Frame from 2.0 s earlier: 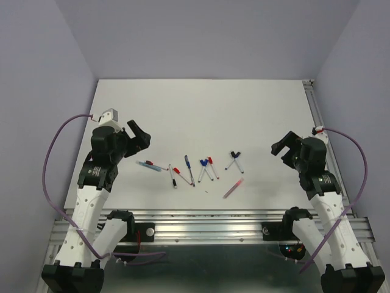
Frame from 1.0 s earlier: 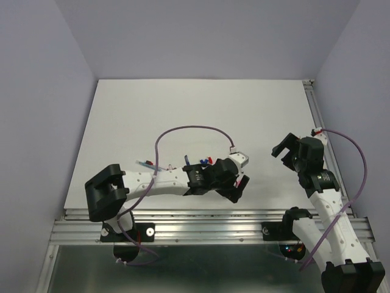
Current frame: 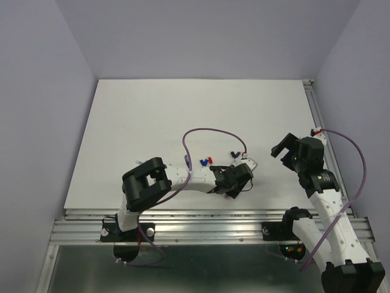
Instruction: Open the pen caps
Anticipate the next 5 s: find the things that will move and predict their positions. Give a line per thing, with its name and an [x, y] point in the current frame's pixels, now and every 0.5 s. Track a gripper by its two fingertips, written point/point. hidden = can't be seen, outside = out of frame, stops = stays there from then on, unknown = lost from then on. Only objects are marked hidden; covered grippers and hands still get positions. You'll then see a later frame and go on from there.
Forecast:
pink highlighter body: [232, 190] [233, 191] [234, 184] [231, 180] [239, 172] hidden hidden [231, 174] [227, 163] [230, 117] [233, 120]
pink highlighter cap: hidden hidden [239, 175] [236, 171] [243, 163] [243, 162] hidden [238, 159] hidden [281, 120] [280, 132]
robot's left gripper: [230, 187]/[236, 192] [234, 190]/[235, 191] [233, 184]/[234, 185] [231, 179]/[233, 180] [239, 172]/[240, 173] [237, 170]/[243, 172] [241, 170]/[241, 170] [230, 184]/[230, 185] [225, 149]/[226, 149] [232, 116]/[233, 117] [235, 116]/[236, 116]
robot's right gripper: [274, 148]/[291, 159] [274, 148]/[291, 159] [258, 150]/[271, 157] [247, 152]/[255, 157] [236, 155]/[242, 159] [238, 156]/[239, 156] [237, 158]/[237, 158] [249, 124]/[251, 125] [281, 105]/[282, 106] [285, 116]/[287, 117] [283, 133]/[284, 134]

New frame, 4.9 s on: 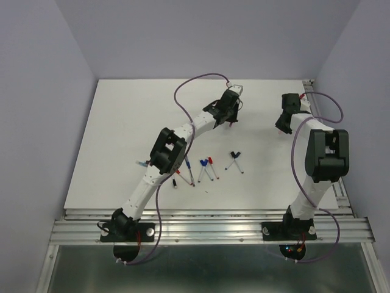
pink highlighter cap: [280, 131] [279, 136] [278, 140] [278, 140] [278, 140] hidden [278, 140] stops
white marker body with black end: [238, 164] [238, 164] [238, 164] [238, 164] [238, 164] [238, 164] [238, 164] [238, 164] [236, 165] [230, 167] [224, 169]
robot's left gripper: [234, 117]/[236, 117] [233, 119]/[235, 120] [231, 119]/[237, 120] [229, 118]/[241, 121] [219, 112]/[237, 116] [186, 164]/[203, 165] [176, 170]/[192, 168] [173, 172]/[190, 169] [170, 172]/[187, 170] [175, 169]/[192, 167] [200, 162]/[216, 161]
robot's right gripper: [283, 129]/[285, 130] [281, 137]/[284, 139] [279, 137]/[284, 140] [276, 135]/[285, 142] [276, 115]/[293, 126] [235, 155]/[253, 155] [235, 163]/[247, 161] [233, 166]/[241, 164] [236, 166]/[238, 165] [232, 160]/[233, 159] [220, 174]/[220, 173]

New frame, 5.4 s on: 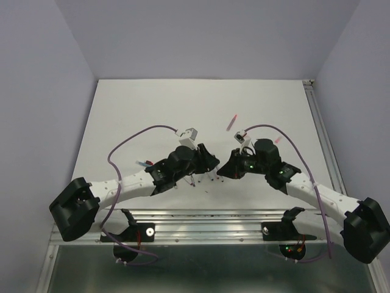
white marker body with black end: [219, 170] [218, 170] [217, 170] [210, 212] [246, 163] [252, 150] [248, 137] [241, 130] [239, 129] hidden hidden
robot's left gripper: [213, 161]/[219, 160] [219, 160]/[219, 160] [217, 157]/[218, 157] [181, 103]/[183, 102] [198, 106]/[200, 106] [208, 113]/[209, 113] [212, 117]/[213, 118] [210, 119]/[212, 120] [221, 122]/[223, 123] [246, 127]/[247, 128] [262, 145]/[264, 145]
robot's right gripper: [216, 173]/[217, 173] [215, 175]/[217, 173] [212, 174]/[212, 174] [204, 217]/[205, 216] [239, 162]/[240, 163] [258, 155]/[258, 156] [244, 135]/[245, 135] [238, 129]/[241, 132] [241, 118]/[255, 128] [277, 124]/[291, 139] [271, 131]/[285, 144]

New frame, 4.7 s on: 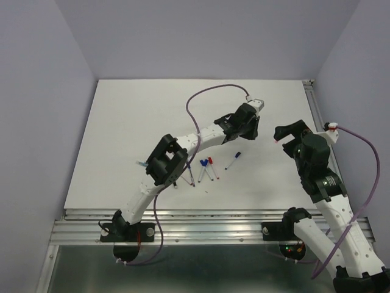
white marker body with blue end: [232, 162] [232, 162] [232, 162] [232, 162] [232, 162] [232, 162] [232, 162] [228, 162] [222, 162] [218, 160] [217, 165]
robot's left gripper: [256, 134]/[257, 135] [264, 144]/[265, 145] [263, 144]/[270, 145] [258, 146]/[273, 149] [237, 139]/[254, 146] [230, 148]/[245, 155] [232, 150]/[241, 155] [236, 152]/[238, 153] [222, 145]/[224, 145] [214, 147]/[217, 146] [212, 147]/[215, 146]
robot's right gripper: [278, 127]/[292, 141] [272, 133]/[288, 146] [279, 133]/[294, 146] [276, 136]/[292, 149] [265, 150]/[280, 161] [263, 156]/[278, 167] [263, 158]/[278, 169] [262, 159]/[277, 170] [239, 166]/[251, 172] [212, 165]/[223, 167] [211, 158]/[213, 159]

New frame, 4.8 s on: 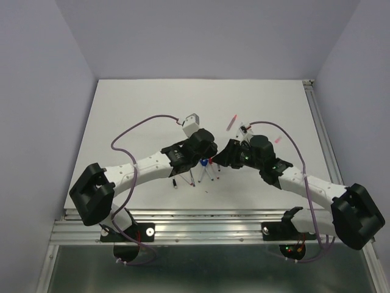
white marker body with blue end: [217, 161] [218, 171] [220, 182] [229, 166] [239, 136] [236, 130] stops
robot's left gripper: [213, 146]/[216, 145] [211, 144]/[214, 143] [196, 118]/[198, 117] [197, 132]/[199, 131] [198, 140]/[200, 140] [196, 141]/[198, 140] [196, 140]/[198, 140] [197, 141]/[199, 140] [219, 144]/[221, 144] [258, 147]/[260, 147] [264, 147]/[266, 147]
robot's right gripper: [211, 160]/[217, 161] [210, 157]/[211, 158] [211, 184]/[211, 184] [231, 170]/[232, 170] [239, 135]/[240, 135] [235, 128]/[236, 128] [234, 127]/[238, 129] [234, 123]/[245, 129] [258, 123]/[272, 139] [271, 142]/[283, 158] [271, 146]/[283, 162]

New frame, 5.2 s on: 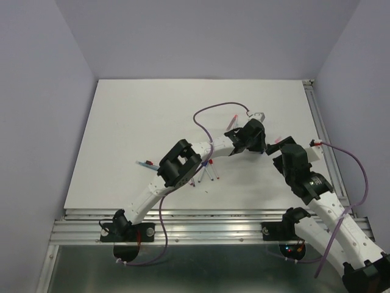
white marker with red cap: [213, 168] [213, 168] [213, 168] [213, 168] [213, 168] [215, 168] [223, 170] [219, 173] [215, 176] [212, 178] [210, 179]
robot's left gripper: [262, 148]/[267, 148] [256, 146]/[273, 148] [219, 149]/[237, 150] [182, 166]/[199, 164] [173, 165]/[190, 162] [172, 166]/[189, 162] [182, 164]/[197, 161] [201, 167]/[211, 166] [205, 168]/[212, 166] [207, 164]/[211, 163] [208, 164]/[209, 163]
robot's right gripper: [270, 146]/[283, 162] [268, 150]/[281, 164] [242, 161]/[256, 166] [212, 172]/[229, 170] [210, 165]/[219, 163] [214, 164]/[215, 164] [220, 166]/[221, 166] [208, 172]/[209, 172] [208, 173]/[209, 173] [205, 175]/[205, 174] [202, 177]/[204, 176]

